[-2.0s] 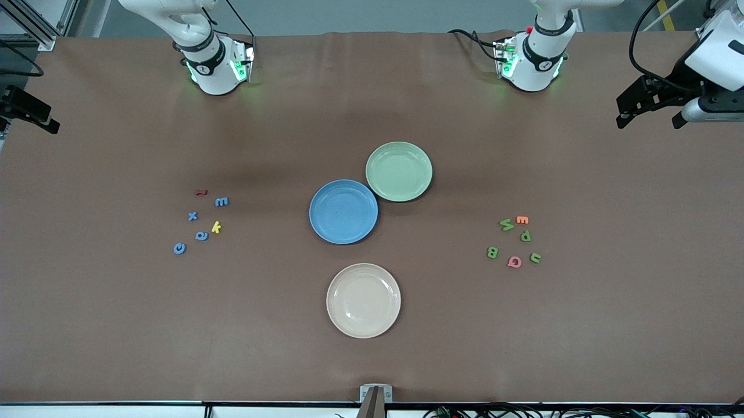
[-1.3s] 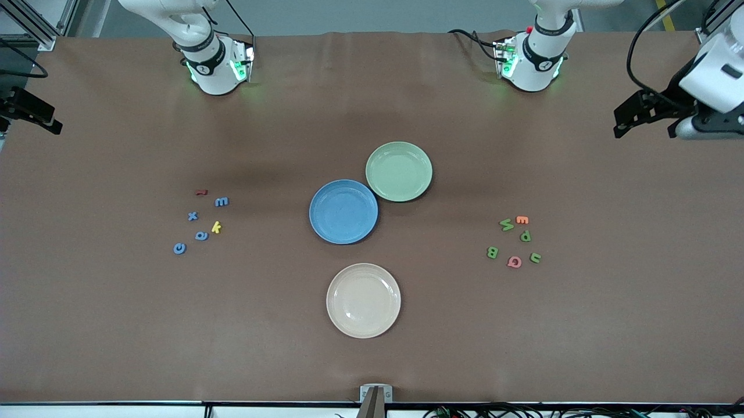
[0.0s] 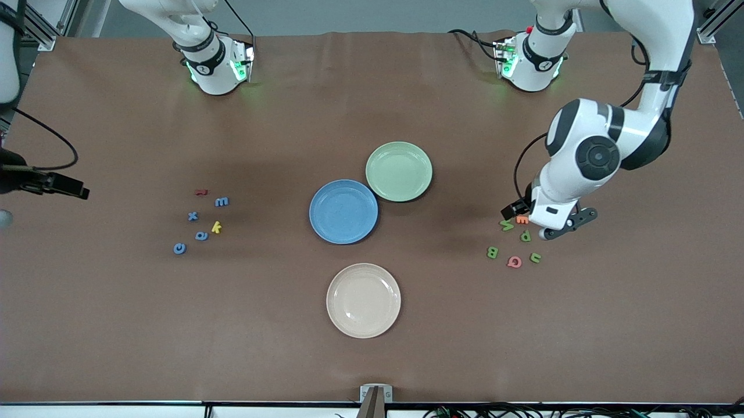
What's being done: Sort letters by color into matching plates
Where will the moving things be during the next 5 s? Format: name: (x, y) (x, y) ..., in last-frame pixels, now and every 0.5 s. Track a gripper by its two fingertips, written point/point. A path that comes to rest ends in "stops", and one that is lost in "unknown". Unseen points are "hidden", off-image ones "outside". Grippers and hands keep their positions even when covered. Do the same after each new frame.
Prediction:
robot's left gripper: (509, 216)/(539, 201) (500, 222)/(525, 208) (494, 227)/(514, 215) (495, 227)/(512, 217) (498, 229)/(514, 220) (497, 233)/(512, 224) (500, 233)/(509, 227) (500, 224)/(510, 219) (463, 201)/(473, 196) (423, 177)/(432, 172) (399, 162)/(408, 156)
robot's right gripper: (46, 191)/(87, 195) (111, 201)/(148, 200) (160, 198)/(193, 195) (184, 200)/(212, 195) (196, 206)/(221, 202) (204, 207)/(229, 203) (207, 207)/(232, 203) (210, 206)/(232, 202) (214, 205)/(229, 203) (218, 200)/(230, 199) (256, 199)/(268, 201)

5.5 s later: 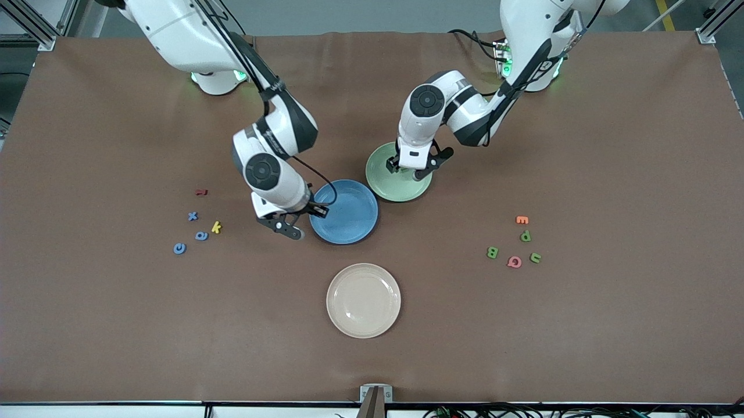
robot's left gripper: (395, 170)/(413, 156) (424, 213)/(444, 193) (475, 250)/(490, 225) (505, 264)/(513, 237) (496, 268)/(500, 241) (494, 264)/(497, 237) (491, 265)/(494, 240) (487, 261)/(491, 238) (488, 261)/(492, 239) (489, 261)/(492, 241) (489, 257)/(491, 247)
robot's right gripper: (308, 208)/(320, 213) (328, 214)/(339, 220) (315, 213)/(339, 227) (266, 213)/(295, 226) (222, 211)/(253, 223) (184, 204)/(215, 213) (166, 209)/(196, 211) (164, 217)/(194, 213) (176, 222)/(201, 218) stops

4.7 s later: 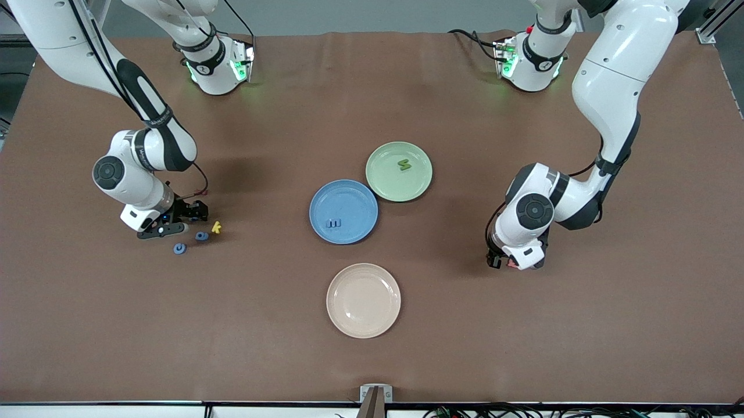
blue letter x: (193, 216) (193, 216) (193, 216) (193, 216) (194, 214) (224, 209) hidden hidden (346, 212) stops
robot's left gripper: (489, 257)/(491, 246) (482, 256)/(485, 246) (437, 223)/(440, 212) (394, 186)/(397, 176) (387, 190)/(396, 166) (423, 216)/(438, 189) (465, 236)/(489, 216) (506, 246)/(536, 236) (511, 246)/(538, 239) (512, 241)/(532, 236) (513, 240)/(531, 236)
robot's right gripper: (181, 223)/(205, 218) (181, 220)/(205, 215) (182, 218)/(203, 213) (187, 217)/(197, 215) (188, 214)/(196, 212) (216, 207)/(224, 207) (285, 199)/(293, 201) (336, 201)/(343, 204) (343, 205)/(354, 210) (323, 210)/(349, 224) (259, 236)/(289, 247)

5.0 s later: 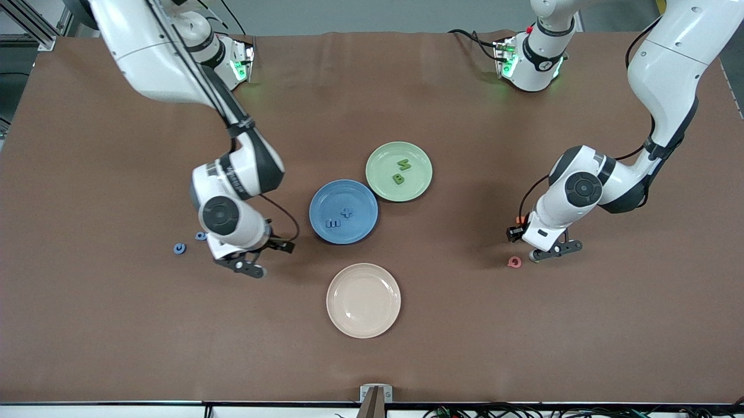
robot's left gripper: (513, 240)/(531, 236) (517, 239)/(535, 235) (519, 238)/(534, 234) (522, 238)/(530, 236) (519, 235)/(528, 233) (473, 213)/(483, 211) (417, 181)/(425, 177) (403, 174)/(414, 170) (408, 195)/(434, 181) (468, 236)/(496, 227) (500, 252)/(529, 252)
robot's right gripper: (256, 237)/(286, 247) (212, 241)/(236, 248) (187, 239)/(207, 242) (178, 239)/(196, 241) (183, 240)/(200, 242) (190, 240)/(207, 242) (192, 239)/(209, 241) (192, 237)/(209, 239) (194, 234)/(209, 236) (197, 231)/(208, 232) (240, 217)/(251, 220)

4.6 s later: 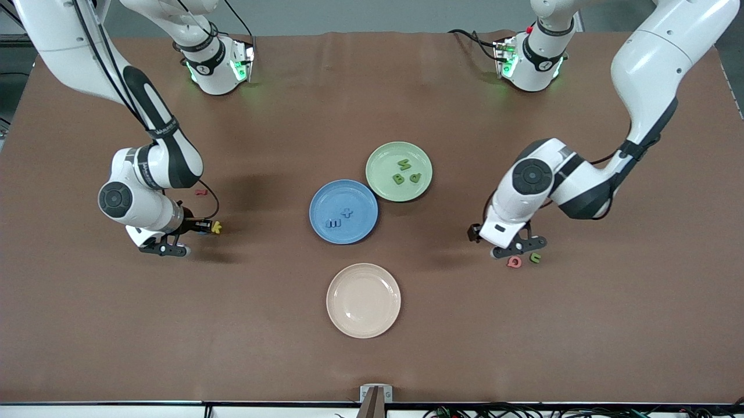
blue letter g: (202, 230) hidden hidden hidden hidden (360, 223) stops
robot's left gripper: (478, 240)/(507, 233) (505, 255)/(534, 257) (518, 259)/(546, 268) (537, 259)/(561, 268) (531, 256)/(553, 266) (527, 255)/(546, 263) (534, 259)/(543, 262) (522, 249)/(531, 253) (492, 226)/(502, 228) (428, 187)/(437, 186) (407, 168)/(416, 167)
robot's right gripper: (199, 228)/(210, 230) (259, 213)/(270, 217) (326, 205)/(336, 211) (353, 213)/(362, 220) (347, 212)/(367, 226) (291, 232)/(319, 245) (200, 245)/(231, 250) (152, 253)/(182, 254) (156, 257)/(186, 257) (165, 249)/(193, 249) (173, 251)/(185, 251)

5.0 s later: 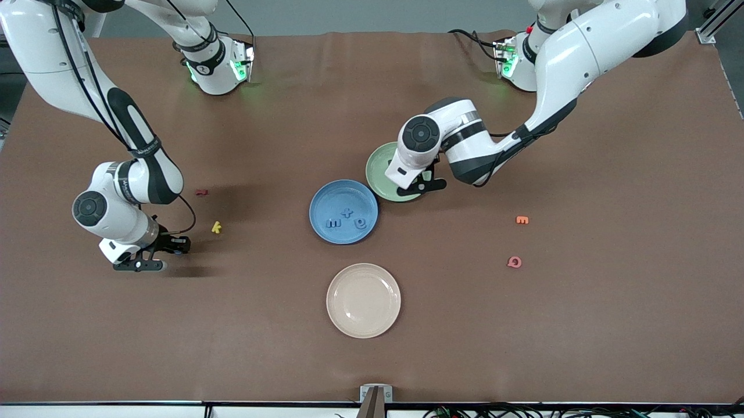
round blue letter: (179, 248) hidden hidden hidden (331, 209) stops
robot's left gripper: (407, 169)/(416, 167) (398, 177)/(419, 172) (419, 224)/(451, 215) (478, 254)/(513, 246) (512, 261)/(550, 254) (555, 259)/(597, 251) (607, 216)/(654, 207) (642, 158)/(692, 152) (649, 139)/(698, 133) (627, 132)/(678, 129) (628, 125)/(681, 124)
robot's right gripper: (172, 251)/(186, 251) (176, 249)/(187, 249) (233, 232)/(244, 235) (302, 207)/(312, 211) (329, 195)/(338, 200) (325, 199)/(338, 207) (313, 198)/(339, 212) (250, 215)/(281, 224) (154, 210)/(190, 213) (83, 197)/(124, 200) (62, 195)/(106, 198)

